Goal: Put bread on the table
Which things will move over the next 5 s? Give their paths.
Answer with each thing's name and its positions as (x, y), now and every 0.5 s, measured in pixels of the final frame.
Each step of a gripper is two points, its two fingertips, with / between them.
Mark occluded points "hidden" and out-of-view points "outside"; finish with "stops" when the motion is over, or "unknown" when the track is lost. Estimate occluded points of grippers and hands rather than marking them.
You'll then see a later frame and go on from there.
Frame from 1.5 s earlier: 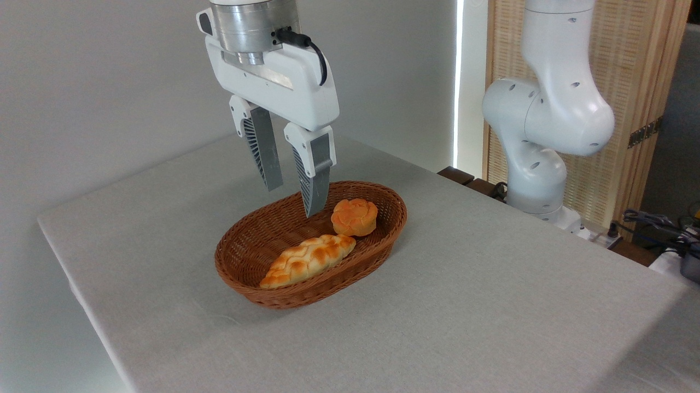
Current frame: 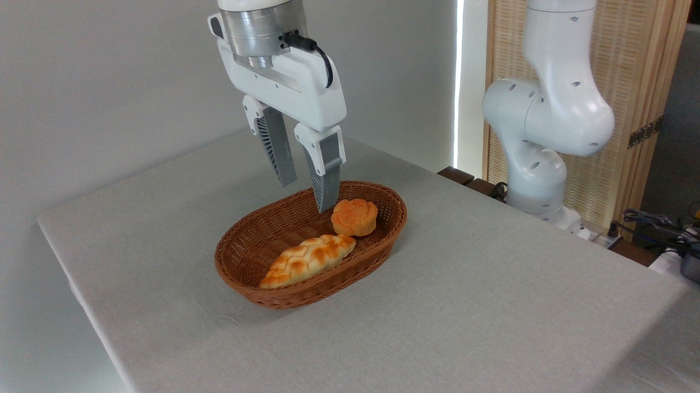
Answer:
round orange bread roll: (354, 217) (354, 217) (354, 217) (354, 217) (352, 215) (352, 216) (326, 237) (304, 300) (307, 348) (307, 360) (307, 360)
robot gripper: (289, 182)/(327, 210) (319, 180)/(348, 206) (341, 194)/(365, 217) (345, 204)/(366, 227) (347, 210)/(363, 229) (351, 213)/(359, 223) (323, 228)/(336, 240) (300, 287)/(319, 302) (300, 331)/(323, 351) (282, 322)/(325, 361) (266, 212)/(307, 243)

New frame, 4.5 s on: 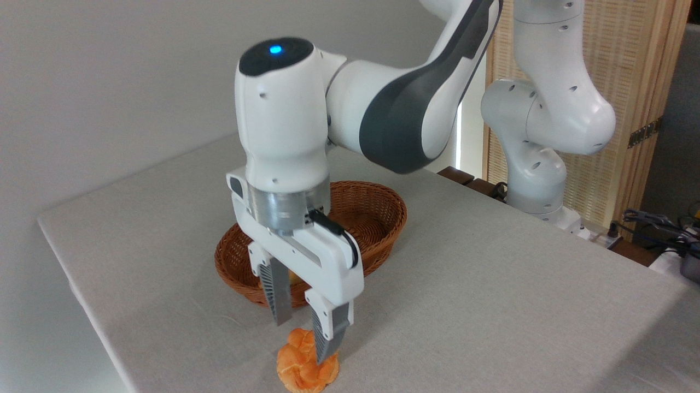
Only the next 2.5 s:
robot gripper: (282, 322)/(325, 361) (266, 212)/(307, 243) (266, 195)/(304, 224) (267, 183)/(302, 209) (272, 187)/(308, 213) (275, 190)/(311, 216)

